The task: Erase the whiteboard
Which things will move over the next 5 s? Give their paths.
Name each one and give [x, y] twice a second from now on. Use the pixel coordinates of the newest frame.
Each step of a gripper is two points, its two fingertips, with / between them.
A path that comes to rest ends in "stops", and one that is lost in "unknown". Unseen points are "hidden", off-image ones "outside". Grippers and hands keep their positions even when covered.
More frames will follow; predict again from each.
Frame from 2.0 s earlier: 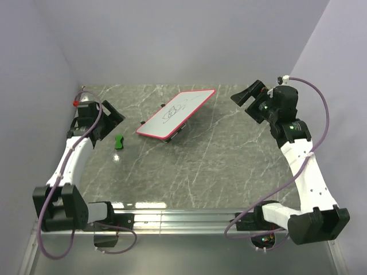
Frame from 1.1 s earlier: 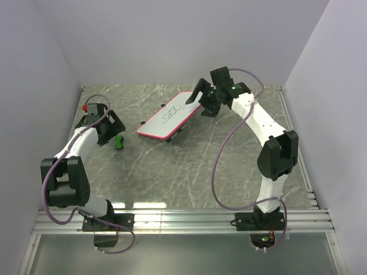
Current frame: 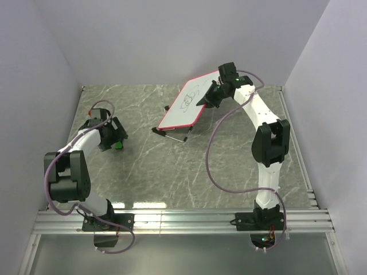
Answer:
red-framed whiteboard: [189, 101] [186, 108] [187, 116] [183, 123] [177, 130] [177, 131] [178, 131] [178, 130] [178, 130] [178, 130] [180, 127]
green eraser: [119, 142] [119, 142] [119, 142] [122, 139] [136, 132] [177, 128] [175, 130] [169, 130] [176, 133] [173, 139] [168, 135]
robot's left gripper: [111, 146]/[126, 137] [113, 148]/[127, 140] [115, 144]/[125, 138] [118, 140]/[122, 138] [137, 123]/[141, 122] [181, 129]/[185, 129] [172, 130]/[176, 129] [167, 130]/[170, 129] [182, 132]/[185, 131] [176, 139]/[179, 138] [168, 134]/[172, 133]
robot's right gripper: [198, 106]/[199, 107] [196, 113]/[196, 114] [200, 116]/[200, 116] [193, 124]/[193, 124] [190, 133]/[190, 133] [190, 134]/[190, 134] [191, 134]/[191, 134] [190, 133]/[190, 133] [191, 133]/[191, 133] [191, 134]/[191, 134] [192, 131]/[192, 131]

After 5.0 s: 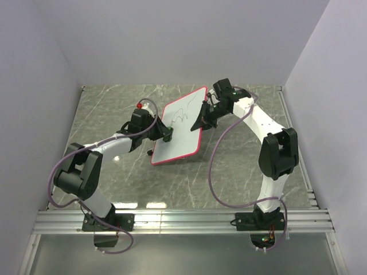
red-framed whiteboard: [180, 127] [180, 127] [180, 127] [179, 127] [179, 127] [178, 128] [178, 129] [176, 130] [175, 131] [173, 132] [168, 137]
green eraser: [168, 135] [183, 120] [177, 116] [165, 121] [174, 118] [172, 113] [179, 108] [191, 100] [183, 105] [166, 116] [145, 121]
robot's left gripper: [169, 134]/[172, 133] [184, 120]/[187, 119] [177, 117]/[180, 116] [165, 121]/[169, 120] [180, 121]/[183, 119] [172, 112]/[176, 110] [179, 106]/[183, 104] [194, 98]/[197, 97] [184, 104]/[188, 102] [166, 117]/[169, 115] [144, 113]/[147, 110]
robot's right gripper: [192, 131]/[192, 131] [192, 132]/[192, 132] [191, 131]/[191, 131] [191, 131]/[191, 131] [191, 131]/[191, 131] [190, 132]/[190, 132] [189, 133]/[189, 133] [187, 135]/[187, 135] [187, 136]/[187, 136] [186, 135]/[186, 136] [179, 146]/[182, 147]

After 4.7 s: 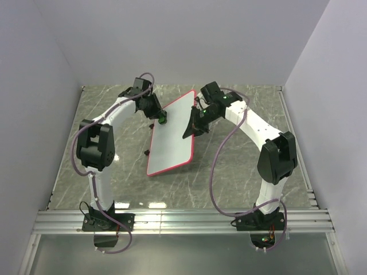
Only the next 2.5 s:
red-framed whiteboard: [171, 134] [165, 140] [160, 132] [160, 135] stops
green eraser: [162, 117] [129, 125] [116, 144] [113, 149] [113, 153] [112, 154]
robot's left gripper: [161, 116]/[165, 114] [127, 124]/[131, 122] [113, 144]/[117, 141] [110, 150]/[114, 147] [102, 156]/[118, 147] [97, 118]/[115, 107]
robot's right gripper: [184, 138]/[184, 138] [178, 145]/[181, 146] [168, 124]/[172, 126] [169, 130]/[177, 134] [176, 125]/[189, 130] [209, 120]/[225, 124]

